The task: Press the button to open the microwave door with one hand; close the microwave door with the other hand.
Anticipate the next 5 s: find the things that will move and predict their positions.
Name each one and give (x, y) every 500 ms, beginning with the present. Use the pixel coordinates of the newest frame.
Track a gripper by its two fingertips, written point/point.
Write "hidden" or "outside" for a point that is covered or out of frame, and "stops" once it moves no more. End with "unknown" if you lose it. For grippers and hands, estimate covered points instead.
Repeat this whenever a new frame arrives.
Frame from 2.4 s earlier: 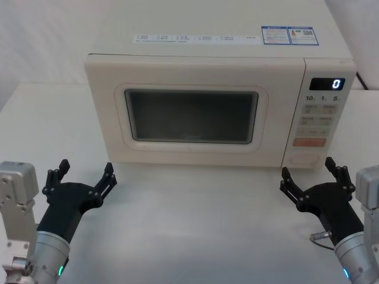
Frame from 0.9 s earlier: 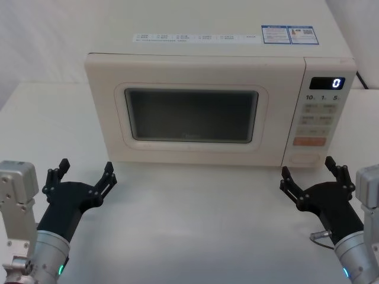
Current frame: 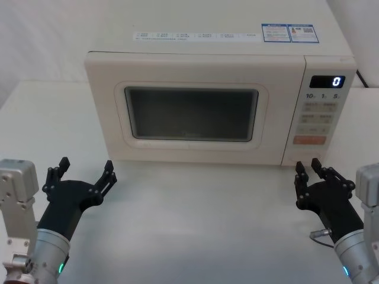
right gripper: (299, 163)/(315, 160) (306, 164)/(311, 163) (310, 166)/(314, 165) (309, 166)/(314, 165) (306, 163)/(311, 163) (304, 161)/(308, 161) (304, 159)/(308, 158) (304, 157)/(309, 156) stops

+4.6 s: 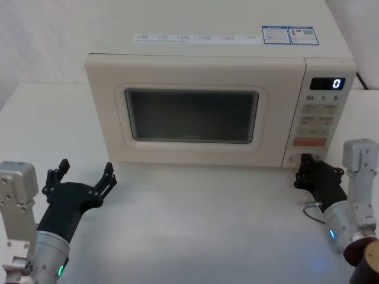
cream microwave door with window: (194, 110) (194, 111) (180, 148) (130, 172) (121, 174) stops
right gripper: (304, 154)/(309, 154) (303, 154)/(309, 154) (306, 154)/(312, 154) (310, 157)/(315, 157) (315, 160)/(320, 160) (327, 163)/(334, 163) (321, 165)/(345, 162) (314, 170)/(352, 159) stops

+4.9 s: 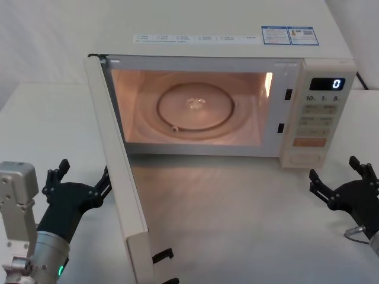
left gripper: (66, 161)/(110, 164) (66, 160)/(110, 163) (66, 160)/(110, 162) (66, 159)/(109, 162) (69, 159)/(106, 162) (72, 159)/(103, 162) (77, 161)/(96, 163) (82, 163)/(90, 164) (86, 162)/(90, 162) (88, 159)/(93, 159) (70, 149)/(75, 150)

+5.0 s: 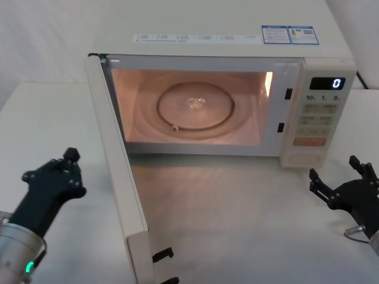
cream microwave door with window: (121, 174) (121, 174) (150, 169) (177, 149) (191, 127) (193, 119) (194, 117) (194, 115) (194, 113) stops
left gripper: (70, 149)/(75, 150) (67, 135)/(73, 137) (108, 127)/(114, 129) (158, 113)/(163, 115) (189, 93)/(194, 96) (197, 85)/(201, 87) (198, 83)/(202, 86) (199, 81)/(204, 83) (200, 78)/(205, 80) (200, 77)/(204, 79) (197, 78)/(201, 80)

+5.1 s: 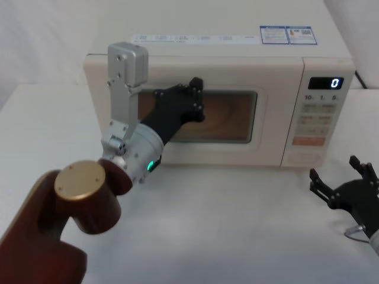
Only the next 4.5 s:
left gripper: (196, 78)/(201, 80) (197, 73)/(202, 75) (201, 85)/(208, 87) (168, 110)/(186, 115) (135, 136)/(164, 143) (102, 162)/(142, 172) stops

